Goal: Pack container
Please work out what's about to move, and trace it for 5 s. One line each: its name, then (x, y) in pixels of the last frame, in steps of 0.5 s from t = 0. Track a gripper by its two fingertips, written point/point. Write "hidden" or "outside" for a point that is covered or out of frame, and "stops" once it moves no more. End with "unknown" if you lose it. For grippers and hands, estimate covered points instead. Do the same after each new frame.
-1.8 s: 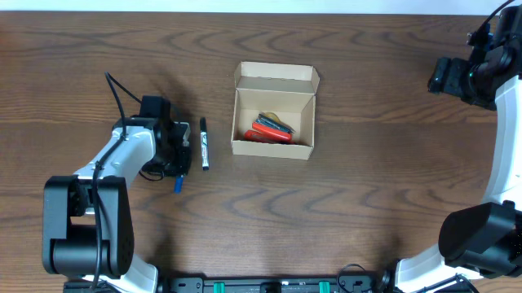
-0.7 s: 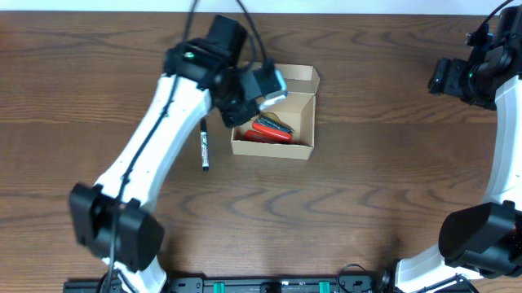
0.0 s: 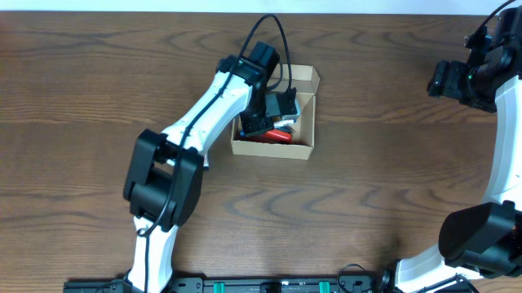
blue-capped white marker: (266, 128) hidden (258, 122) stops
black-capped white marker: (204, 144) hidden (204, 144) (204, 144) (204, 144) (204, 144) (204, 144) (204, 144) (204, 144) (204, 144) (204, 120)
robot's left gripper: (262, 128)/(262, 128) (257, 123)/(261, 138) (248, 67)/(257, 90) (162, 51)/(189, 62) (160, 99)/(181, 101) (179, 124)/(200, 126) (185, 139)/(206, 139) (197, 141)/(218, 142) (197, 144)/(218, 145) (202, 148)/(211, 149) (205, 150)/(206, 150)

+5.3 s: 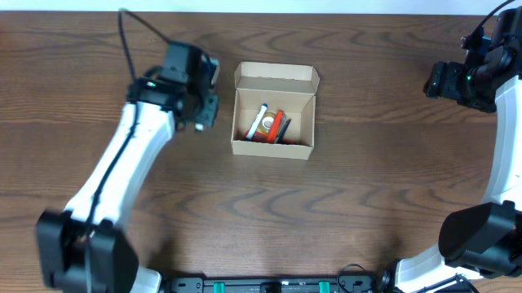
blue-capped white marker: (257, 122) (257, 122) (257, 122) (257, 122) hidden hidden hidden (246, 124) stops
black-capped white marker: (204, 102) (241, 104) (267, 115) (268, 123) hidden hidden hidden (254, 124) stops
robot's left gripper: (204, 108)/(205, 108) (230, 108)/(230, 109) (264, 104)/(264, 105) (261, 128)/(261, 129) (267, 128)/(267, 129) (253, 124)/(254, 127) (248, 114)/(255, 137) (238, 57)/(254, 92) (117, 20)/(166, 40) (76, 41)/(117, 35) (118, 62)/(137, 55)
robot's right gripper: (427, 88)/(463, 98) (426, 88)/(463, 98) (426, 89)/(463, 99) (426, 88)/(463, 98) (426, 88)/(463, 98) (426, 88)/(463, 98) (427, 87)/(464, 96) (422, 66)/(461, 72) (364, 7)/(400, 1) (369, 28)/(388, 25) (380, 72)/(390, 76)

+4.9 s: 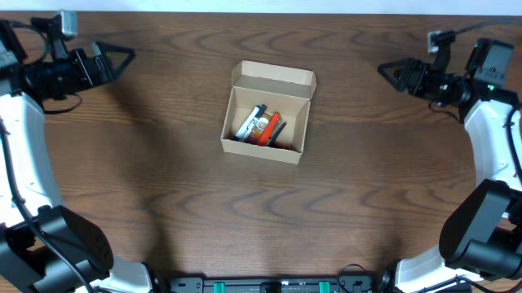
cardboard box with hinged lid: (268, 112) (268, 112) (268, 112) (268, 112) (268, 112) (268, 112) (268, 112) (268, 112) (268, 109) (268, 100) (269, 95)
robot's left gripper: (109, 62)/(132, 54) (141, 76)/(147, 69) (171, 86)/(170, 77) (187, 91)/(185, 81) (188, 88)/(187, 83) (188, 84)/(188, 83) (216, 95)/(216, 95) (220, 94)/(220, 93) (229, 87)/(229, 86) stops
robot's right gripper: (380, 68)/(393, 73) (370, 85)/(376, 88) (347, 97)/(347, 97) (332, 103)/(332, 103) (332, 101)/(332, 101) (332, 101)/(332, 101) (318, 98)/(318, 98) (309, 107)/(309, 107) (307, 95)/(307, 95) (305, 90)/(305, 90) (303, 90)/(303, 90)

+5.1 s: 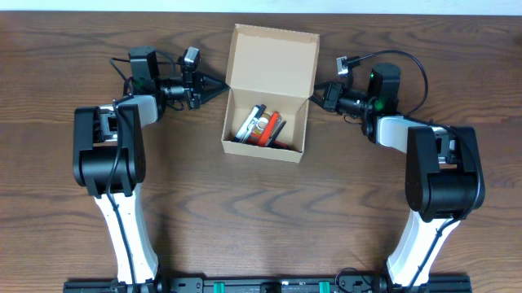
blue-capped white marker: (246, 124) (242, 126) (234, 131) (226, 138) (226, 138) hidden hidden hidden hidden hidden hidden
black-capped white marker: (253, 124) (248, 127) (240, 132) (233, 139) (232, 140) hidden hidden hidden hidden hidden hidden
cardboard box with hinged lid: (269, 94) (265, 96) (256, 100) (251, 115) (251, 116) (246, 130) (241, 142) stops
robot's left gripper: (227, 85)/(227, 84) (217, 82)/(217, 82) (218, 82)/(218, 82) (221, 83)/(221, 82) (224, 79)/(224, 79) (222, 68)/(222, 68) (218, 96)/(218, 96) (212, 78)/(213, 85) (178, 58)/(185, 84) (77, 45)/(97, 70) outside/(35, 1)
robot's right gripper: (303, 91)/(303, 91) (298, 93)/(298, 93) (290, 97)/(290, 97) (288, 97)/(288, 97) (288, 99)/(288, 99) (289, 93)/(289, 93) (283, 94)/(283, 94) (292, 83)/(294, 63) (298, 80)/(314, 57) (309, 80)/(341, 59) (314, 83)/(349, 62)

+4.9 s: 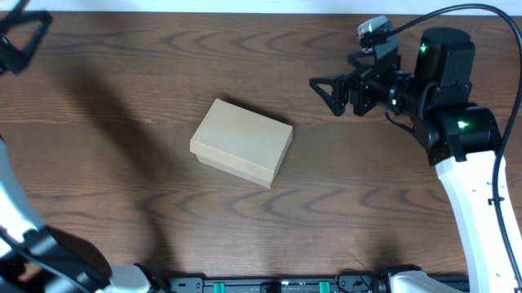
robot's left gripper: outside/(41, 9) outside outside (28, 53)/(79, 38) (6, 100)/(64, 80) outside/(59, 83) (8, 102)/(69, 81) stops
robot's right gripper: (312, 81)/(346, 60) (322, 90)/(360, 70) (323, 90)/(361, 69) (297, 119)/(328, 93) (259, 132)/(267, 121) (232, 149)/(232, 149) (229, 158)/(229, 158) (232, 155)/(232, 155) (233, 159)/(233, 159) (232, 163)/(232, 163) (235, 158)/(235, 158)

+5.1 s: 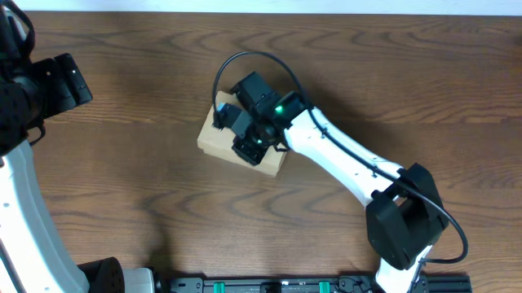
robot's left gripper: (9, 102)/(70, 82) (23, 78)/(84, 65) (54, 56)/(110, 57) (85, 97)/(134, 98) (116, 149)/(162, 161) (130, 172)/(174, 193) (106, 165)/(154, 183) (87, 167)/(139, 181) stops
robot's right gripper: (238, 152)/(239, 152) (266, 67)/(297, 43) (379, 16)/(425, 5) (404, 68)/(433, 66) (395, 135)/(427, 131) (382, 146)/(411, 140) (378, 141)/(420, 131) (377, 142)/(420, 132) (376, 144)/(419, 134) (383, 116)/(438, 100) (371, 157)/(423, 143)

